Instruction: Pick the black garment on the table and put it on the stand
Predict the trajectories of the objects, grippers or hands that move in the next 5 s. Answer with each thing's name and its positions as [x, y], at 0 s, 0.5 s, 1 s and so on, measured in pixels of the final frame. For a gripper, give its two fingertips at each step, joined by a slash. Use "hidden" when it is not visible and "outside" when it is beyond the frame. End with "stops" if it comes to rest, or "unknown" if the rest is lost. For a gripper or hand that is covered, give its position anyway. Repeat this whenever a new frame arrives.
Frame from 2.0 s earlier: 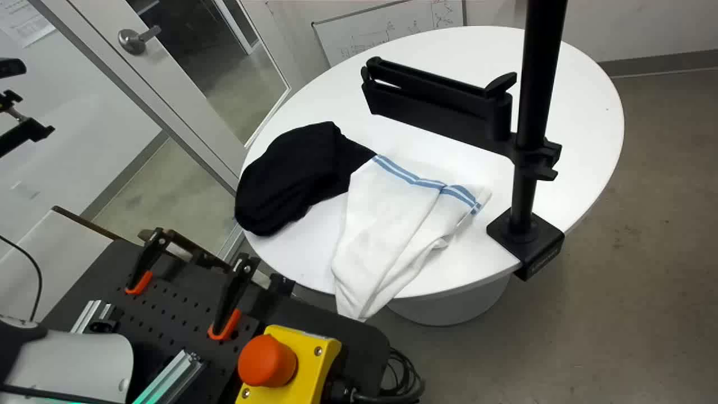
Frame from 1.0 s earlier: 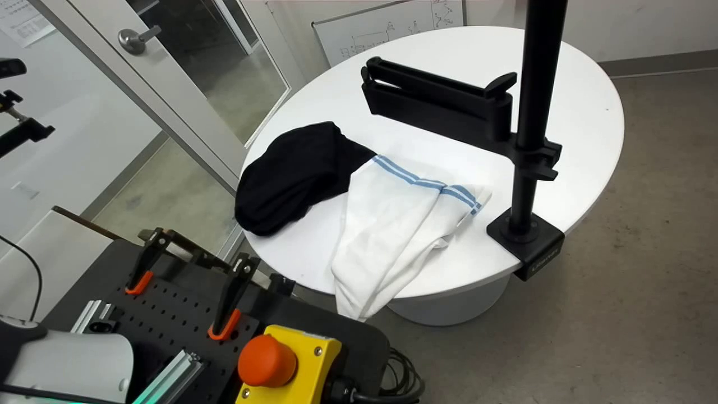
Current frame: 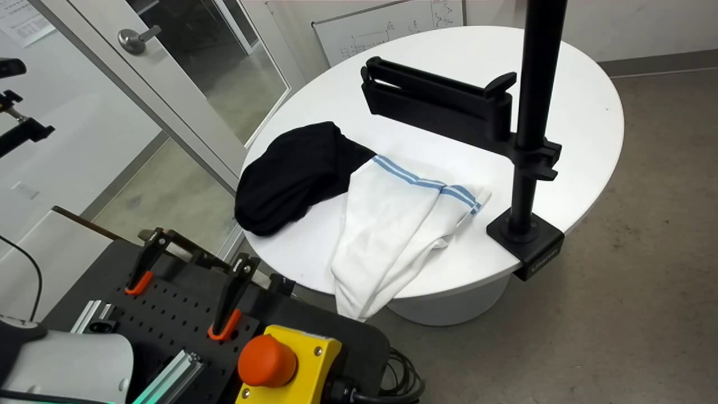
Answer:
black garment: [296, 176] [296, 176] [296, 176] [296, 176] [296, 176] [296, 176] [296, 176] [296, 177] [296, 176] [293, 164] [287, 143]
gripper: outside [231, 41]/[217, 38] [244, 77]/[231, 77] [249, 82]/[236, 82] [264, 112]/[249, 111] [281, 135]/[267, 136] [285, 150]/[269, 151] [288, 159]/[281, 159] [286, 157]/[286, 157] [278, 134]/[277, 133] [256, 94]/[255, 94]

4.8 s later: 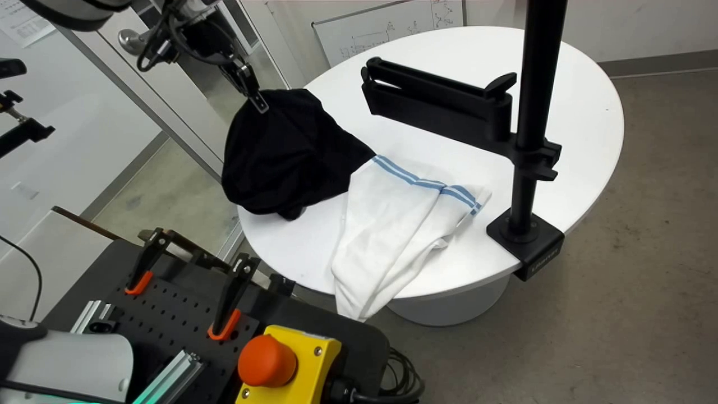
black garment: [289, 154] [282, 127] [275, 100] [271, 93] [269, 99] [280, 100] [325, 93] [369, 88] [388, 82] [402, 81] [412, 88]
gripper: [265, 110]/[265, 110] [244, 70]/[243, 70] [224, 7]/[224, 7] outside outside outside outside outside outside outside outside

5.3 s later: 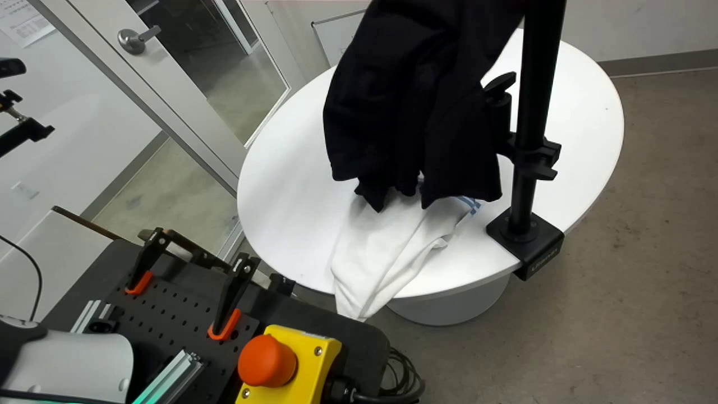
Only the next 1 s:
black garment: [417, 93] [419, 117] [420, 120]

